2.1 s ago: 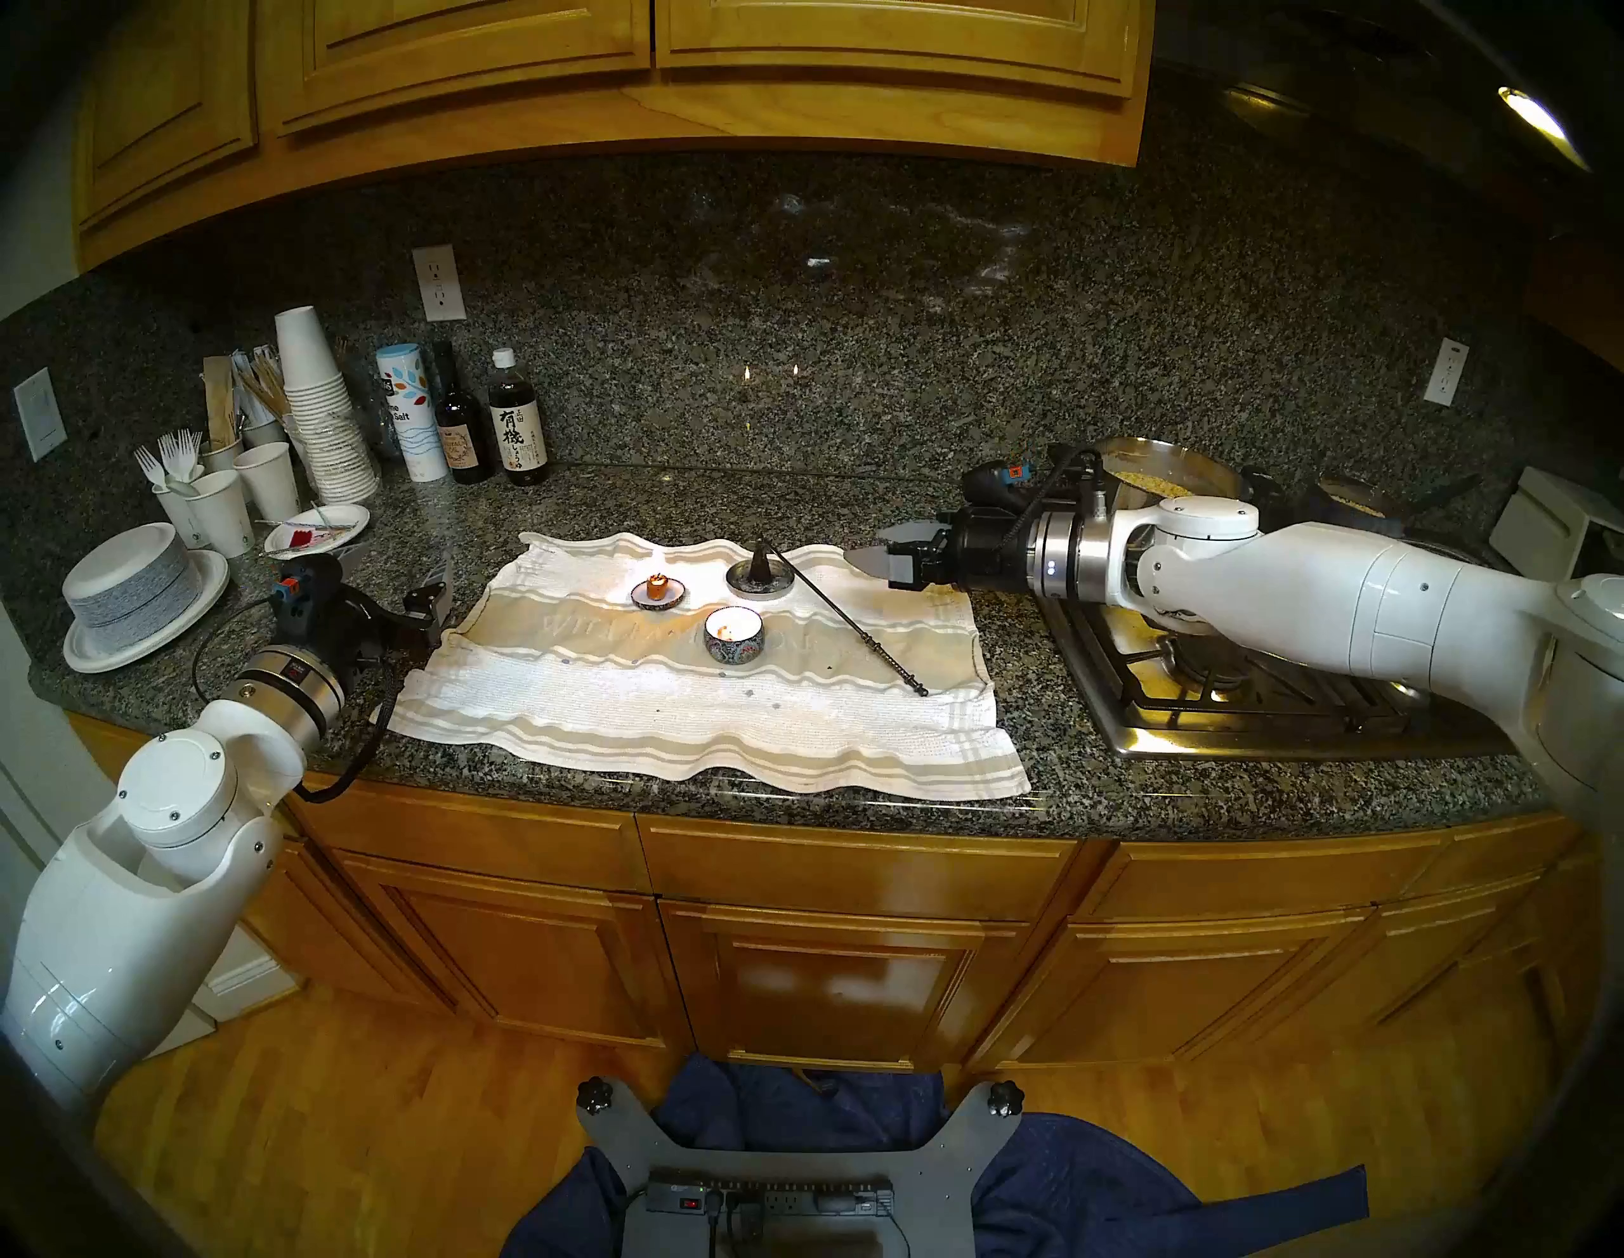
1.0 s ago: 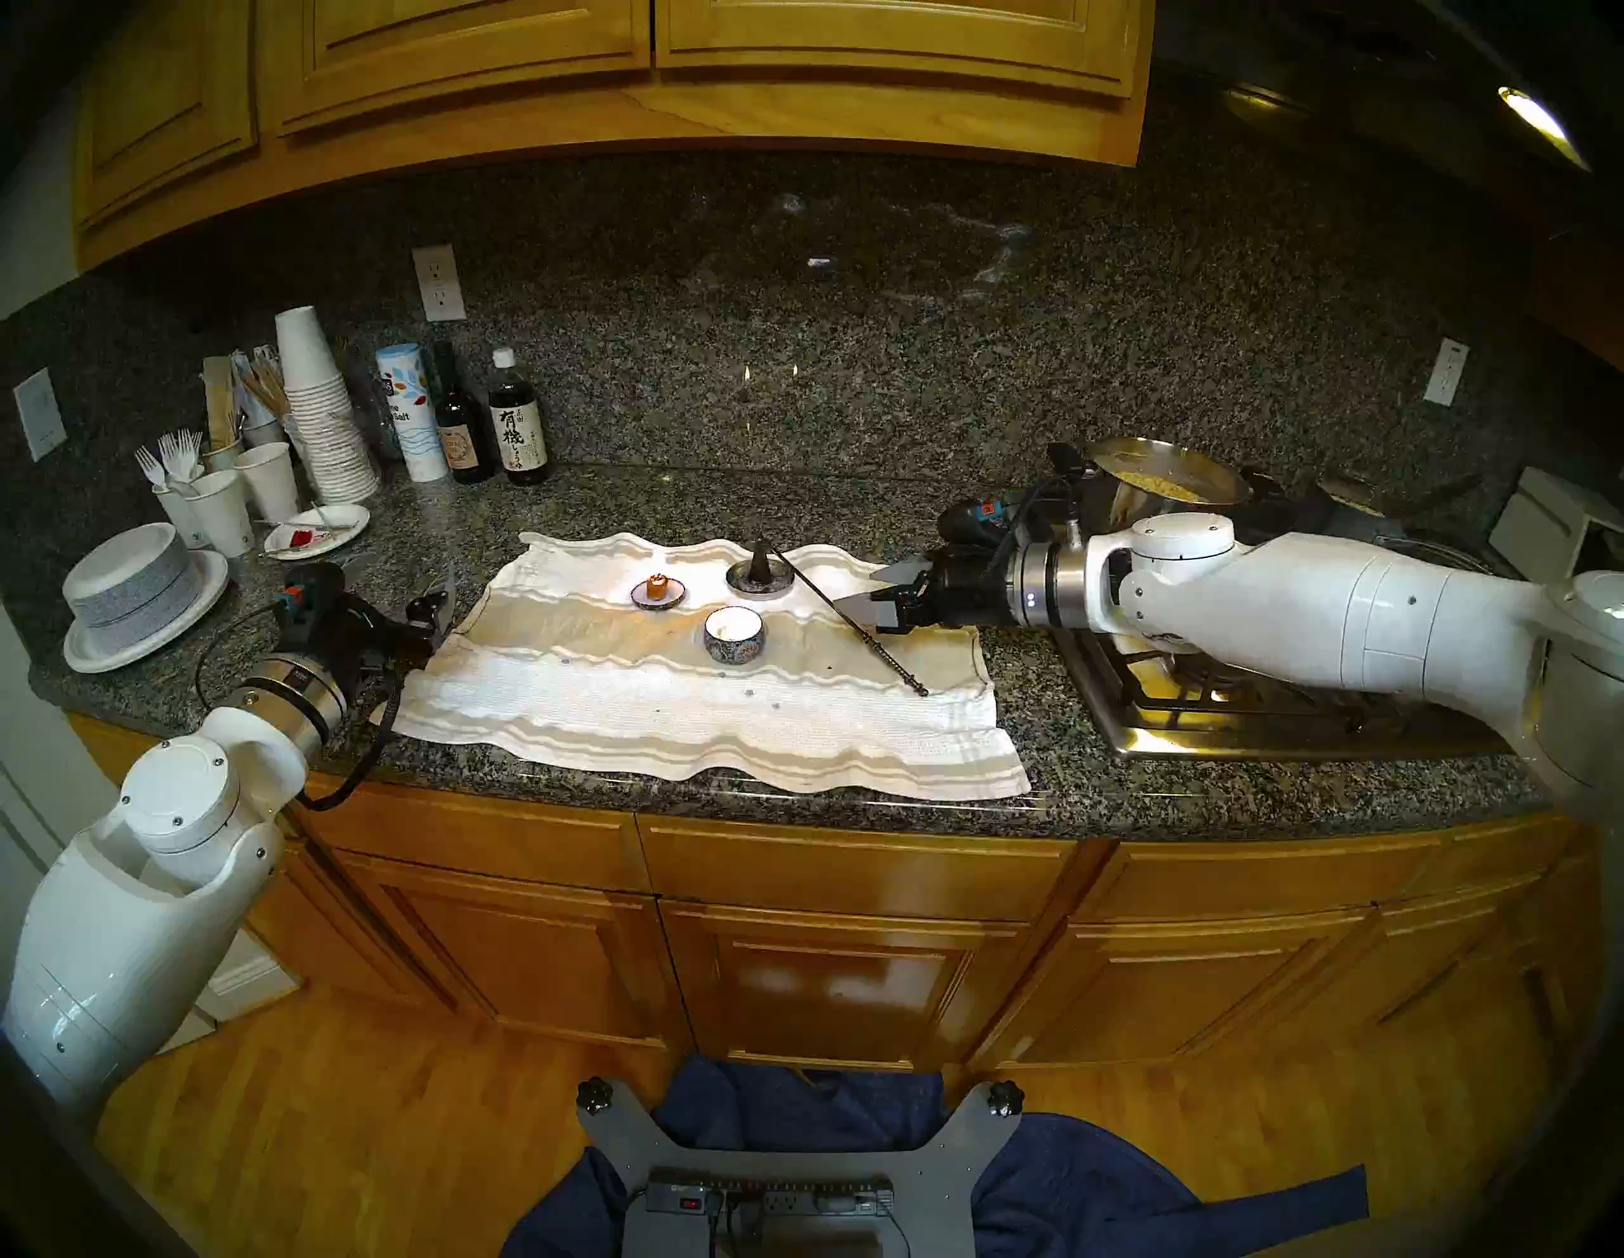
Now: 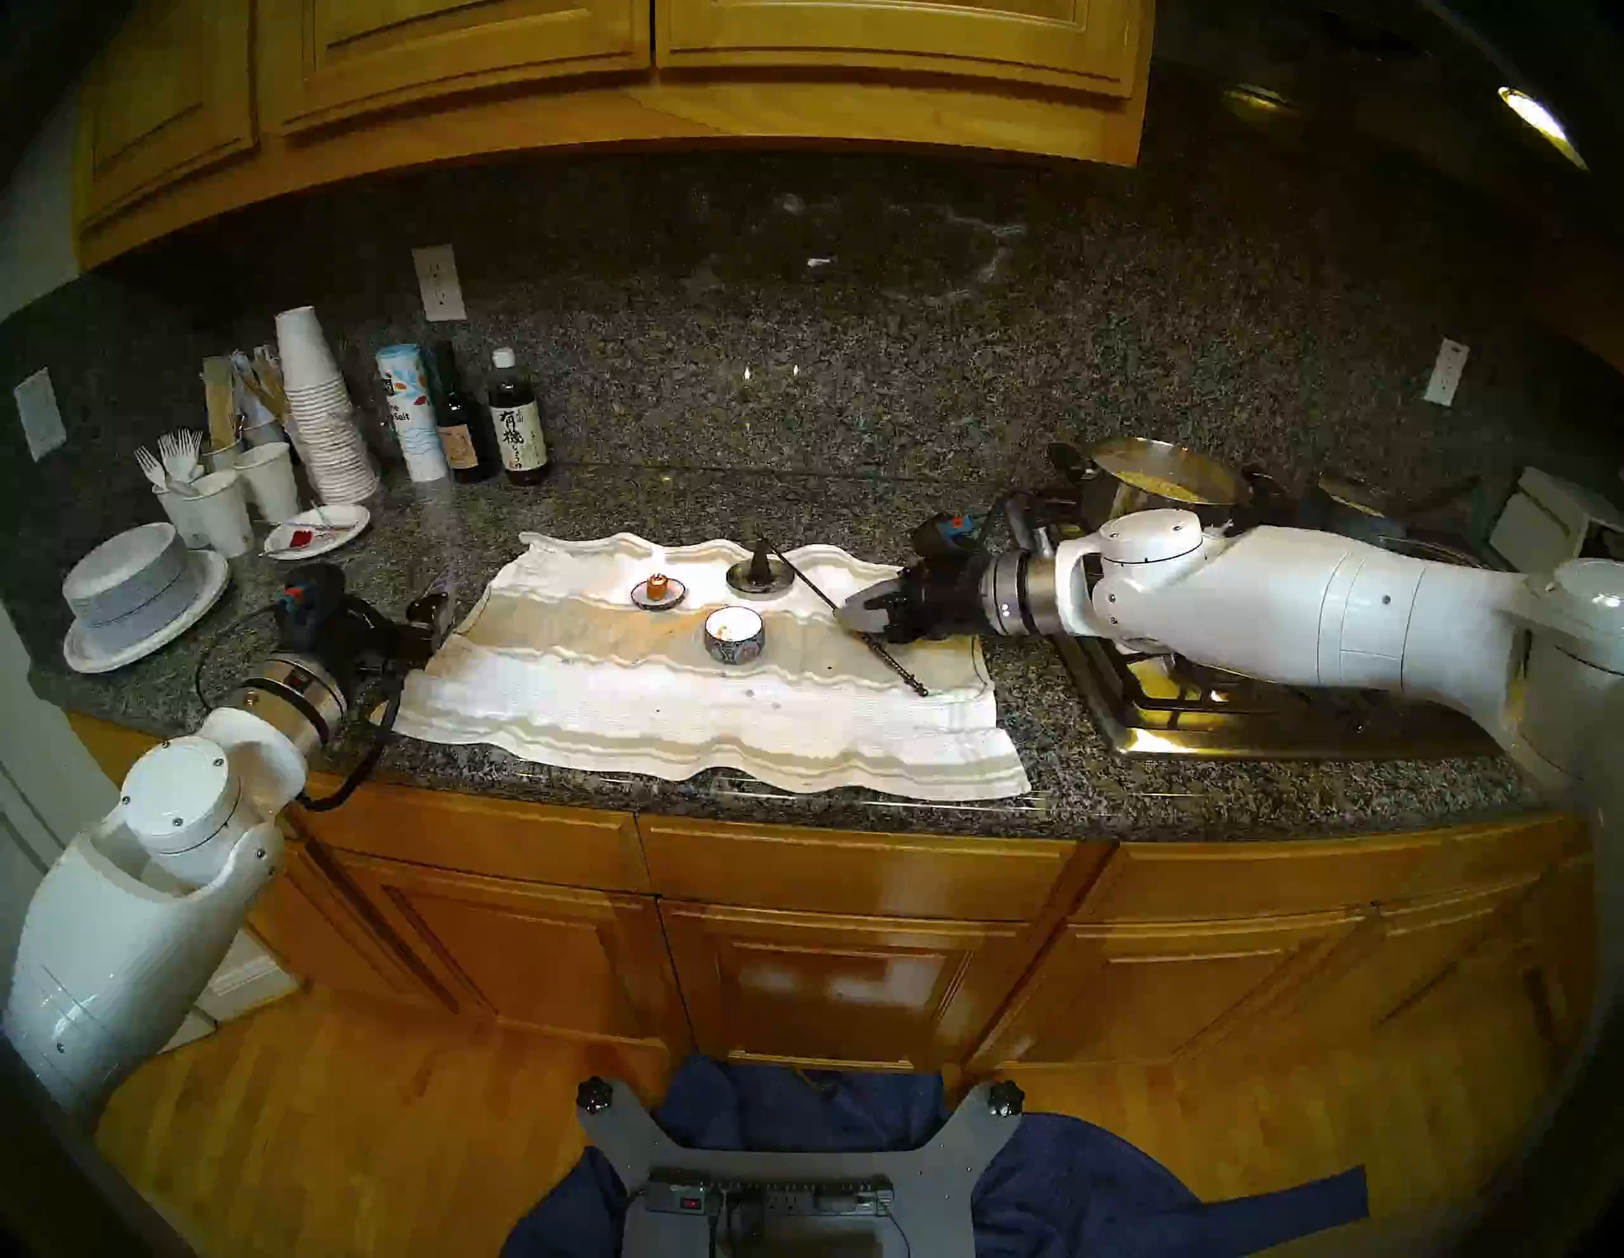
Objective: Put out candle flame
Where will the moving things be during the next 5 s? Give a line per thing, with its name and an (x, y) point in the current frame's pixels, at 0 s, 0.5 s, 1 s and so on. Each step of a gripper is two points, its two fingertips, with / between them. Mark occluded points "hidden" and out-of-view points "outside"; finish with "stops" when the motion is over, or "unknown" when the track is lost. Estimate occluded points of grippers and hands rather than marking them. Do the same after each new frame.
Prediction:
black long-handled candle snuffer: (835, 611) (835, 611) (837, 607) (839, 602) (849, 590) (856, 583) (850, 608) (851, 625) (852, 631) (848, 640) (846, 643)
robot's right gripper: (881, 596)/(862, 614) (867, 603)/(852, 618) (859, 605)/(847, 616) (855, 605)/(850, 609) (865, 586)/(865, 587) (883, 589)/(882, 590) (884, 620)/(884, 621) (886, 634)/(886, 635) (885, 637)/(885, 638) (878, 645)/(878, 646) (874, 647)/(874, 648)

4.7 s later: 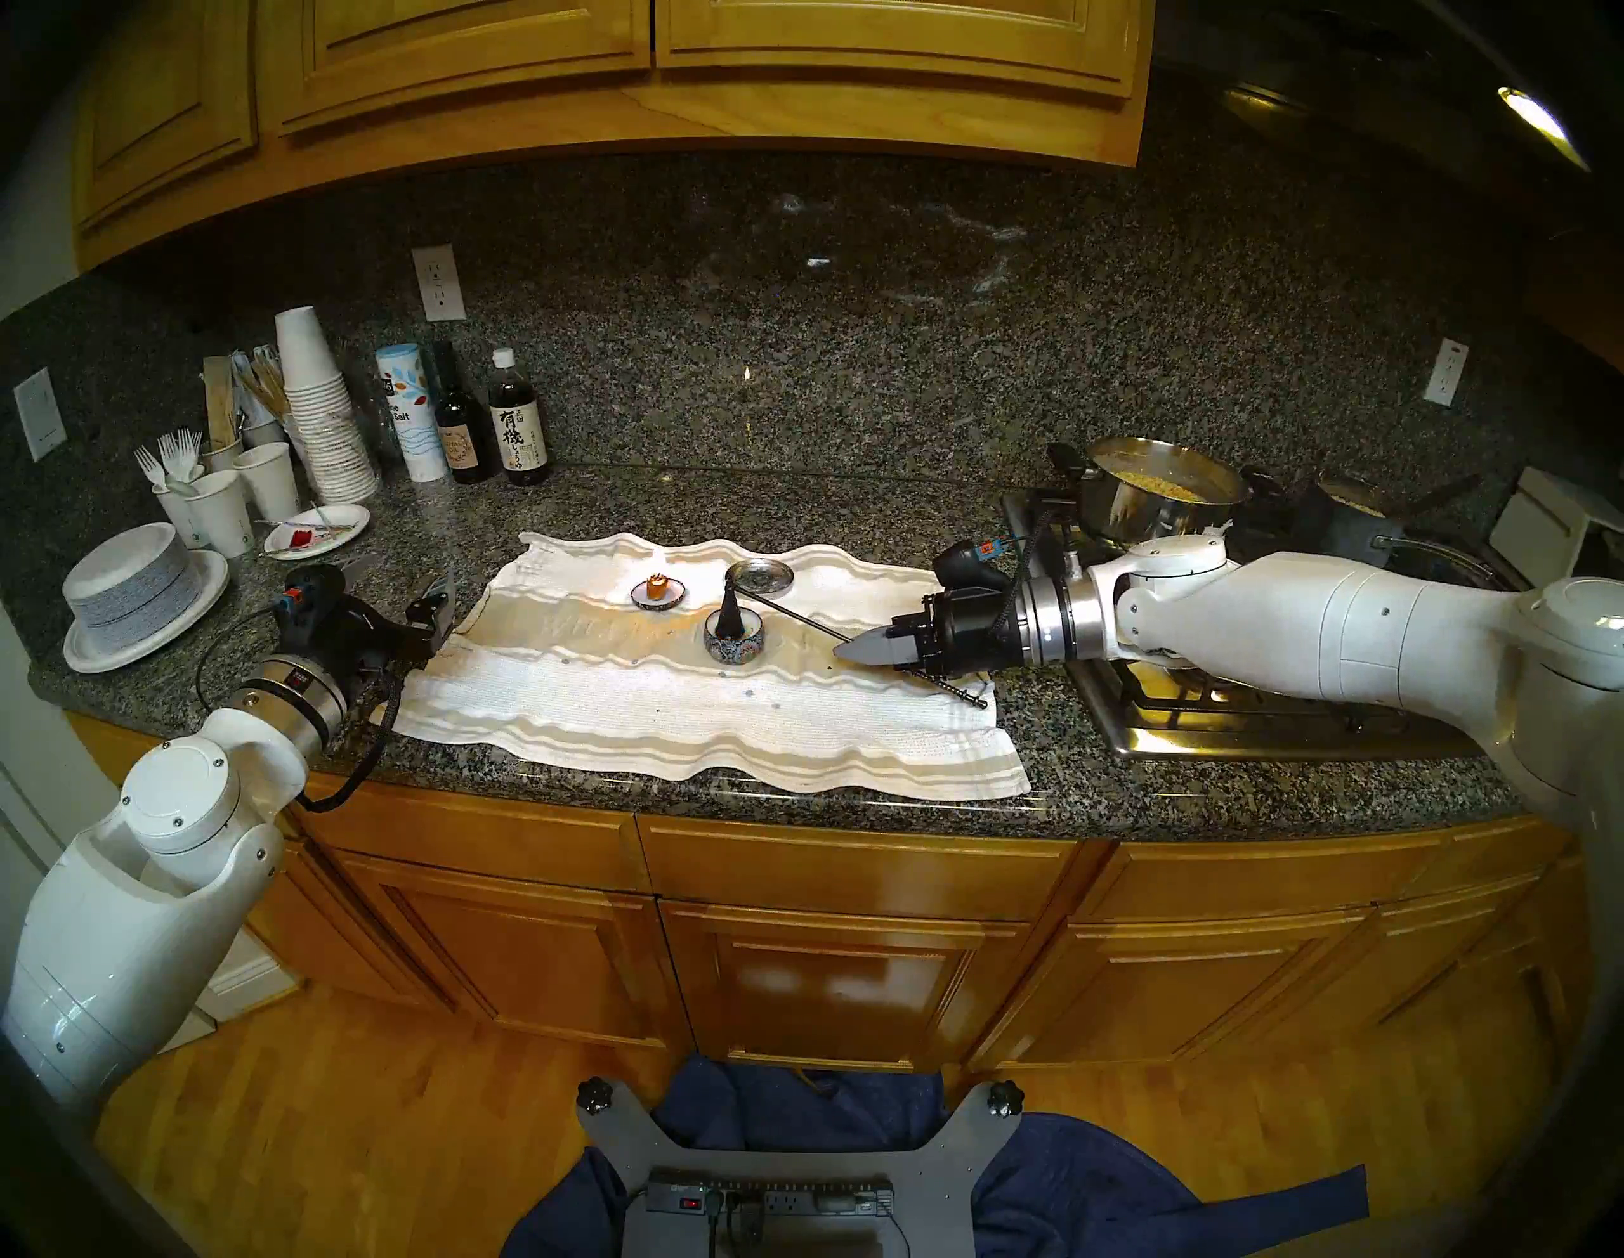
black long-handled candle snuffer: (848, 642) (845, 644) (847, 644) (845, 640) (843, 619) (826, 590) (806, 565) (789, 564) (776, 564) (763, 564) (757, 572)
robot's right gripper: (876, 647)/(876, 647) (874, 648)/(873, 649) (876, 651)/(876, 652) (878, 646)/(878, 646) (877, 631)/(877, 632) (868, 591)/(868, 592) (834, 573)/(834, 574) (815, 568)/(815, 569) (797, 568)/(797, 569) (787, 567)/(786, 568) (781, 580)/(780, 580)

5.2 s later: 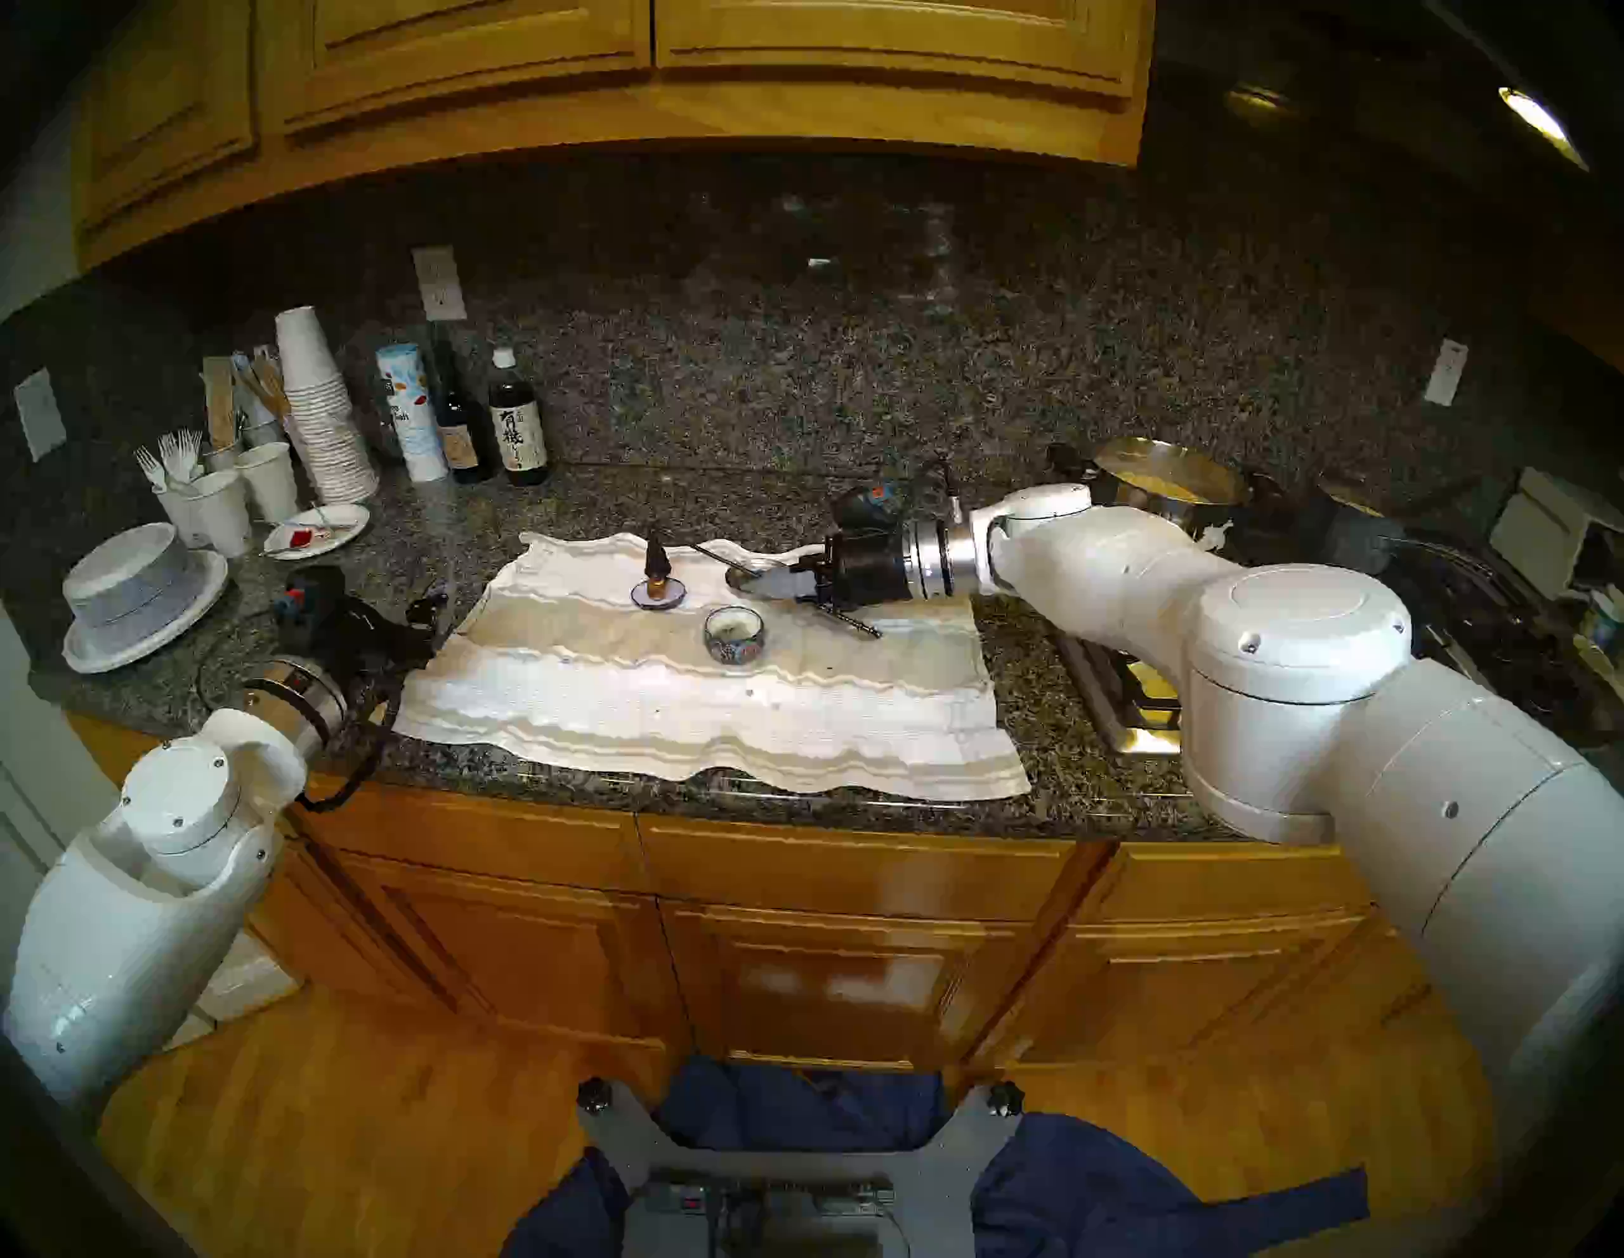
black long-handled candle snuffer: (756, 576) (759, 581) (759, 583) (759, 583) (762, 572) (779, 559) (807, 555) (838, 559) (853, 567) (858, 577) (860, 583)
robot's right gripper: (781, 583)/(781, 583) (782, 588)/(782, 588) (782, 591)/(781, 591) (781, 590)/(781, 591) (783, 583)/(783, 584) (802, 562)/(801, 562) (839, 552)/(839, 553) (868, 564)/(868, 565) (884, 578)/(883, 578) (886, 586)/(886, 586) (887, 594)/(887, 595)

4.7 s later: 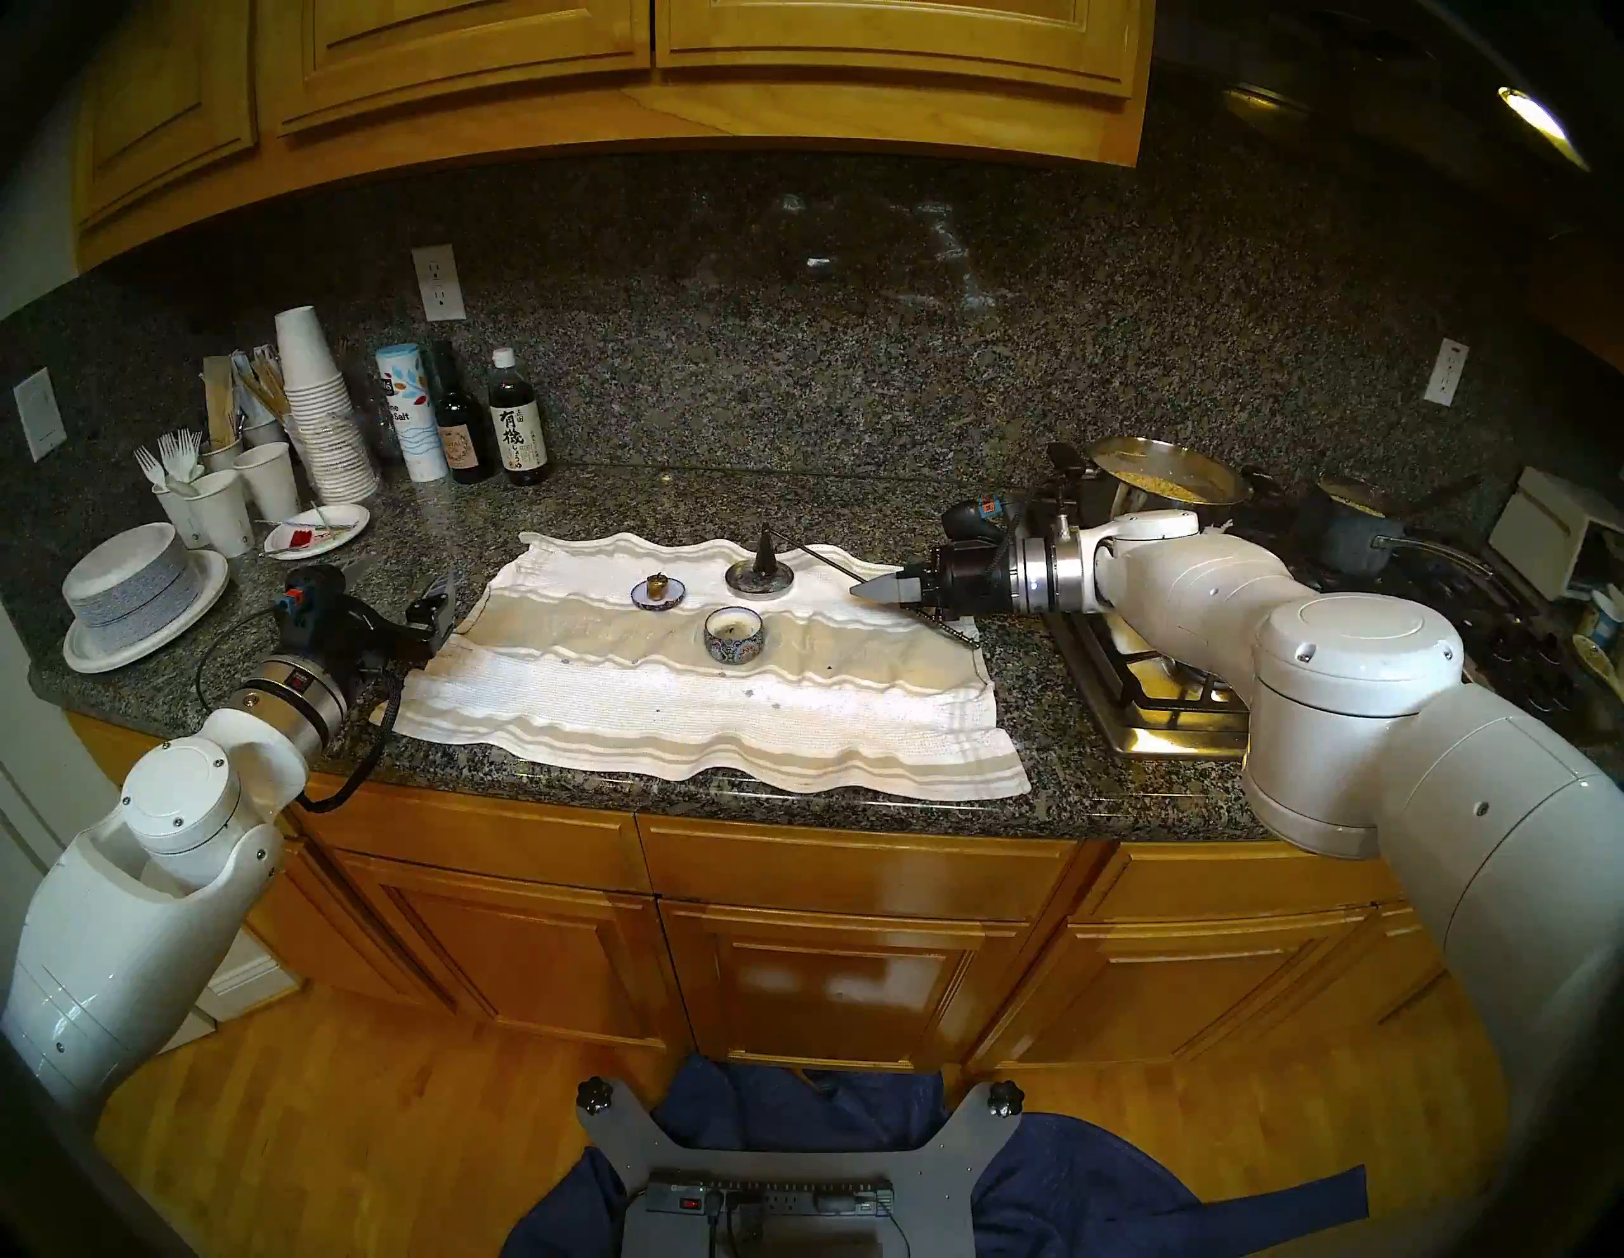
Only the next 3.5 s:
robot's right gripper: (887, 589)/(886, 589) (887, 597)/(887, 597) (885, 598)/(885, 598) (885, 593)/(881, 597) (903, 564)/(892, 577) (961, 496)/(947, 515) (1005, 457)/(987, 479) (1009, 451)/(992, 473)

